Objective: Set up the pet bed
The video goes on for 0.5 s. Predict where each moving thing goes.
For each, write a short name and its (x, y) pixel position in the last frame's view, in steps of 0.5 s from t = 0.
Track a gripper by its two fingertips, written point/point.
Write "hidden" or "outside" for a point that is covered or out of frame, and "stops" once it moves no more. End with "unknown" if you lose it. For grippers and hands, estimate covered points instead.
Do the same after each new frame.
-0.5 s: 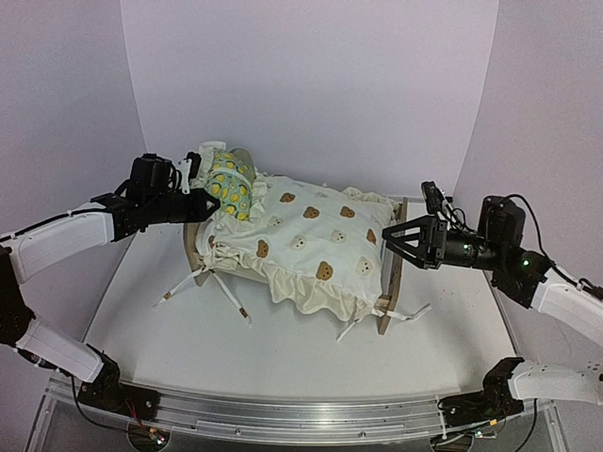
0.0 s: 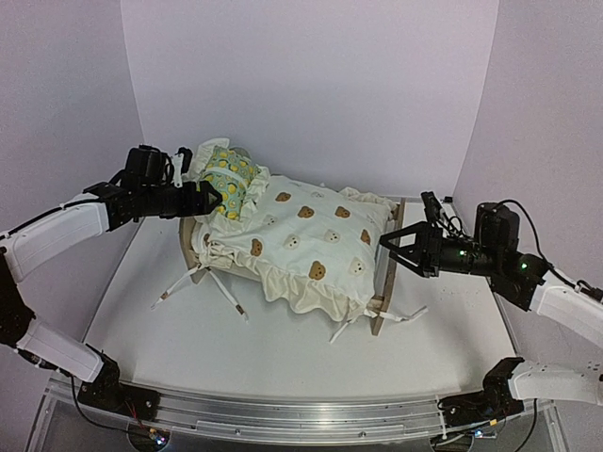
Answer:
robot's left gripper: (192, 203)/(220, 199) (152, 169)/(185, 161)
robot's right gripper: (382, 240)/(390, 253) (396, 248)/(417, 259)

